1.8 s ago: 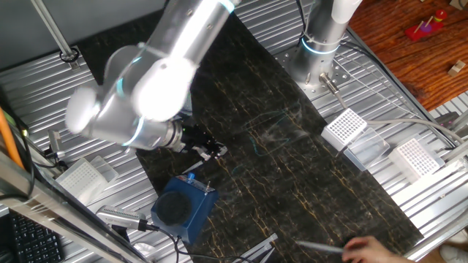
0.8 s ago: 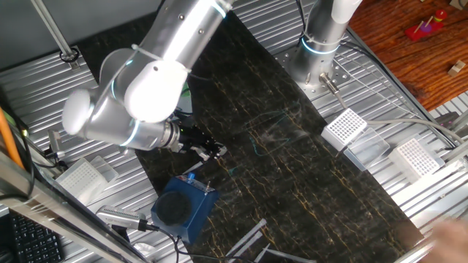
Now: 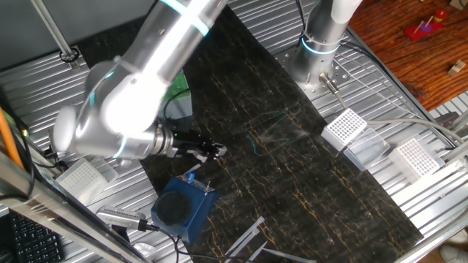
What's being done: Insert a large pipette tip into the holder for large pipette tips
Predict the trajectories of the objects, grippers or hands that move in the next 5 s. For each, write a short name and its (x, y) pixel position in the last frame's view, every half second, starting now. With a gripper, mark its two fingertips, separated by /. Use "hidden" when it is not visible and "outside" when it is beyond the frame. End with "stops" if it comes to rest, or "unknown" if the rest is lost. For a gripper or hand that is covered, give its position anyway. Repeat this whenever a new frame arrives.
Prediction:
large clear pipette tip: (203, 162) (203, 162) (203, 162) (203, 161) (203, 159) (201, 156) (196, 152) (189, 147) (183, 146) (181, 150) (181, 155)
gripper: (223, 150)/(221, 148) (224, 150)/(222, 148) (223, 150)/(221, 148) (223, 150)/(221, 147) (222, 150)/(219, 148) (221, 149)/(219, 147) (213, 135)/(211, 133) (204, 139)/(202, 136) (199, 141)/(197, 139) stops

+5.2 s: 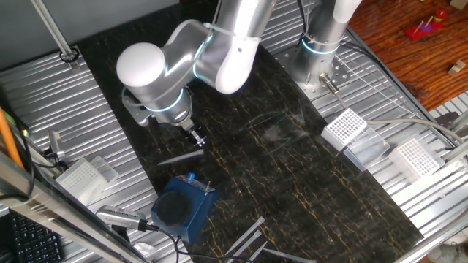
large clear pipette tip: (182, 157) (184, 165) stops
gripper: (200, 142)/(196, 138) (198, 143)/(195, 139) (200, 148)/(196, 143) (200, 154)/(197, 150) (201, 158)/(199, 153) (203, 164)/(201, 159) (202, 166)/(200, 161) (202, 167)/(199, 162) stops

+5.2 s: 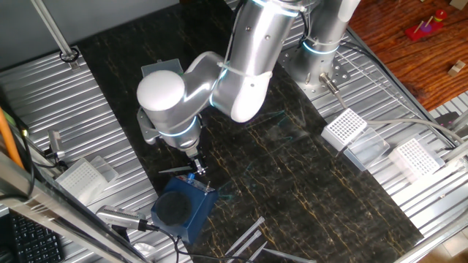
large clear pipette tip: (184, 168) (185, 171) (186, 168) (182, 162) (179, 147) (179, 133) (180, 121) (183, 106) (184, 103) (186, 99) (183, 98)
gripper: (201, 169)/(199, 164) (204, 166)/(202, 162) (205, 162)/(204, 160) (199, 155)/(198, 152) (195, 136)/(193, 134) (197, 121)/(195, 119) (197, 109)/(195, 107) (199, 95)/(197, 93) (200, 89)/(198, 87) (201, 82)/(199, 81) (198, 83)/(196, 81)

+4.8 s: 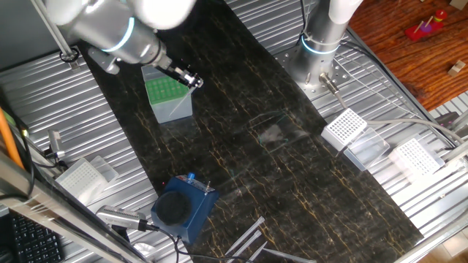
large clear pipette tip: (185, 99) (180, 98) (182, 95) (184, 96) (183, 96) (177, 94) (173, 83) stops
gripper: (199, 83)/(196, 81) (194, 84)/(191, 82) (195, 82)/(192, 81) (195, 82)/(193, 80) (195, 82)/(193, 80) (195, 83)/(193, 81) (193, 74)/(191, 71) stops

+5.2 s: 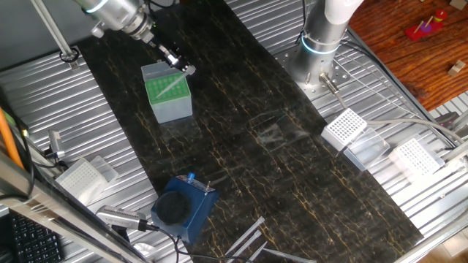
large clear pipette tip: (174, 83) (174, 83) (175, 83) (175, 83) (173, 83) (169, 85) (166, 84) (164, 82) (161, 79) (157, 78) (151, 77)
gripper: (191, 71)/(189, 69) (191, 71)/(190, 69) (192, 70)/(191, 69) (192, 70)/(191, 69) (190, 71)/(189, 69) (185, 72)/(184, 70) (186, 70)/(185, 69) (187, 65)/(182, 61) (189, 62)/(177, 51) (193, 52)/(186, 44) (196, 42)/(195, 41)

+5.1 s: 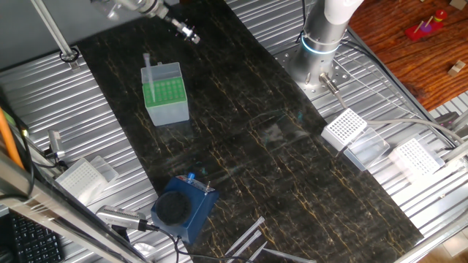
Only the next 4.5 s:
large clear pipette tip: (150, 77) (152, 76) (154, 76) (154, 76) (154, 76) (154, 76) (152, 76) (146, 77) (153, 77) (159, 77)
gripper: (196, 40)/(195, 40) (191, 39)/(191, 39) (185, 40)/(185, 40) (177, 43)/(177, 43) (169, 46)/(169, 46) (164, 50)/(164, 50) (157, 57)/(157, 57) (160, 54)/(160, 54) (174, 44)/(174, 44) (185, 47)/(185, 47)

